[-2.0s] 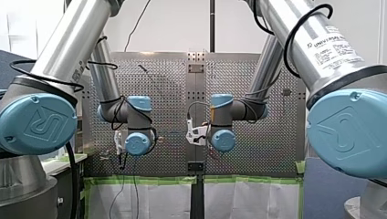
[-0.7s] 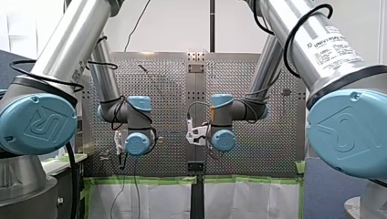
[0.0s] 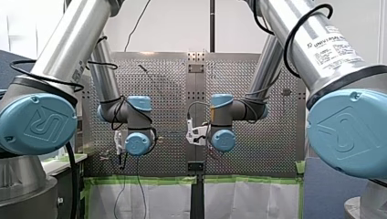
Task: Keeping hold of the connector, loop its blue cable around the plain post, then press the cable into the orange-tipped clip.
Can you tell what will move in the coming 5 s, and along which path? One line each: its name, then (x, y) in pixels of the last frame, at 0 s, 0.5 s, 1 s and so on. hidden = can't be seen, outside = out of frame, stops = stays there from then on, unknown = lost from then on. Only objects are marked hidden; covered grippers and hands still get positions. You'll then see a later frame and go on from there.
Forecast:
blue cable with connector: (138, 172) (137, 172) (136, 174) (135, 176) (129, 180) (132, 176) (142, 167) (138, 154) (135, 142) (134, 131) (132, 124)
robot's left gripper: (152, 134) (152, 134) (152, 133) (151, 135) (142, 145) (149, 143) (162, 122) (156, 100) (149, 77) (141, 55) (137, 53)
robot's right gripper: (208, 129) (208, 129) (200, 141) (199, 149) (210, 171) (213, 172) (203, 145) (200, 114) (194, 84) (193, 49) (193, 45)

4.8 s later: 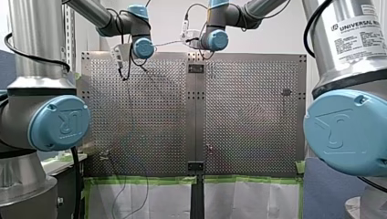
blue cable with connector: (133, 124) (131, 124) (129, 124) (127, 125) (128, 128) (130, 128) (132, 126) (135, 125) (138, 128) (140, 132) (143, 135)
robot's left gripper: (138, 51) (134, 55) (124, 60) (116, 73) (129, 82) (128, 92) (129, 94) (130, 97) stops
robot's right gripper: (194, 42) (193, 44) (191, 48) (192, 66) (195, 84) (194, 96) (193, 121) (191, 143) (194, 161) (203, 183) (230, 216)

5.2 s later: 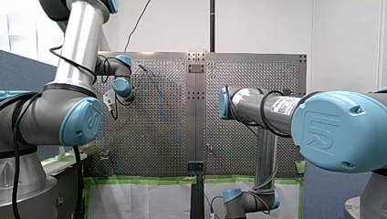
blue cable with connector: (144, 136) (145, 134) (146, 131) (146, 128) (146, 125) (146, 123) stops
robot's left gripper: (130, 97) (130, 98) (130, 98) (130, 98) (130, 98) (130, 99) (129, 103) (126, 101) (124, 107) (121, 118) (118, 113)
robot's right gripper: outside (230, 214) (231, 201) (234, 185) (232, 164) (234, 141) (234, 127) (235, 132) stops

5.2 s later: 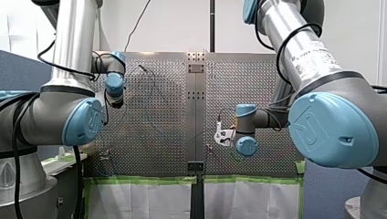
robot's left gripper: (117, 104) (114, 78) (120, 52) (131, 40) (141, 39) (139, 53) (136, 59) (135, 60) (137, 59) (148, 57) (159, 65)

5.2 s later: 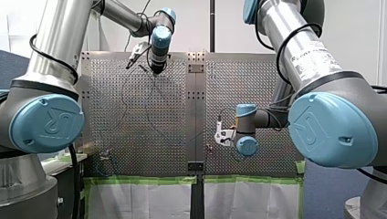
robot's left gripper: (158, 72) (162, 79) (158, 78) (157, 81) (156, 77) (154, 79) (154, 86) (152, 88) (151, 92) (152, 93) (149, 105)

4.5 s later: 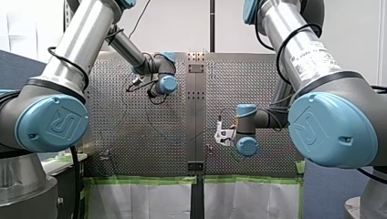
robot's left gripper: (152, 93) (149, 105) (147, 107) (147, 111) (149, 121) (157, 133) (166, 136) (171, 139) (173, 148) (179, 148) (186, 137)
robot's right gripper: (235, 132) (235, 132) (235, 132) (235, 132) (235, 132) (234, 132) (235, 132) (235, 133) (240, 134) stops

